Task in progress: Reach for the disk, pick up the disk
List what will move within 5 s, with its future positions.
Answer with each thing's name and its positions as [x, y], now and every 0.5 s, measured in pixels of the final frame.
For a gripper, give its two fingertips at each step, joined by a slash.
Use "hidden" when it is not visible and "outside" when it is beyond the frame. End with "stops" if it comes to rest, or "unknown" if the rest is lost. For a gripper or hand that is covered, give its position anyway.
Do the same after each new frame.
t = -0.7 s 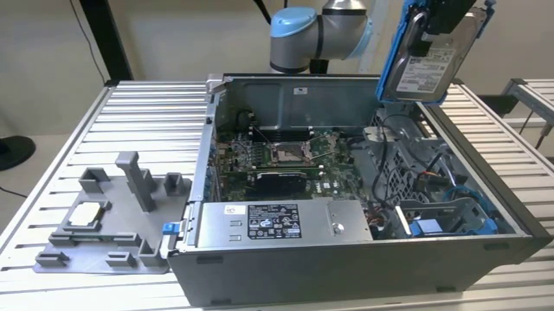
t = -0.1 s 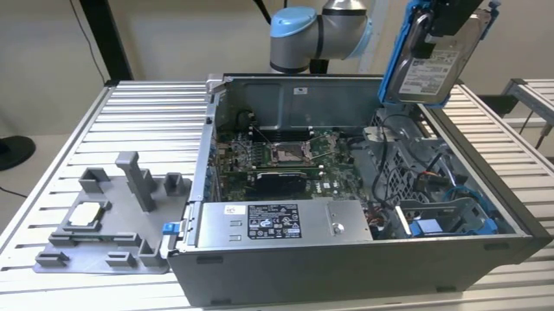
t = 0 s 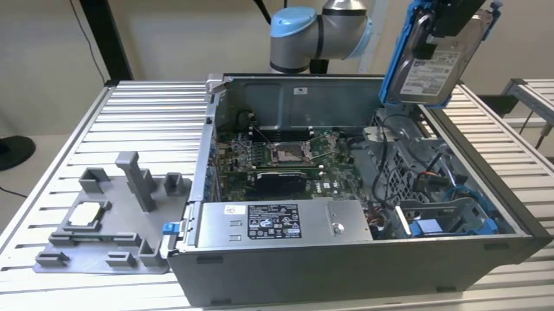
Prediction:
hard drive in blue caddy: [435, 56] [438, 58] [441, 60] [445, 62] [449, 65] [456, 71] [462, 77] [470, 84] [474, 91] [479, 99] [482, 108]
black robot gripper: [422, 59]/[420, 50] [426, 60]/[423, 52] [429, 62]/[426, 53] [433, 64]/[429, 55] [437, 67]/[433, 58] [443, 73]/[439, 64] [449, 79]/[445, 69] [456, 87]/[451, 77] [461, 94]/[456, 85] [467, 104]/[461, 93] [471, 114]/[466, 103]

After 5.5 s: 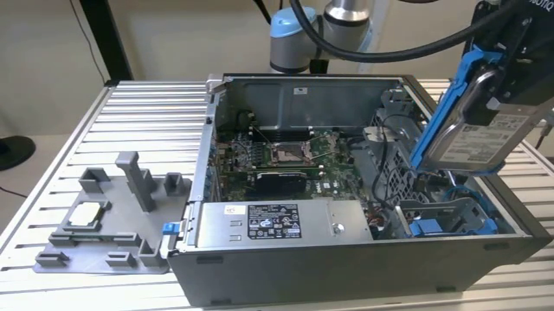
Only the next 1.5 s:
hard drive in blue caddy: [485, 117] [489, 126] [491, 132] [492, 135]
black robot gripper: [476, 124]/[471, 112] [481, 133]/[476, 122] [483, 139]/[478, 128] [486, 143]/[480, 131]

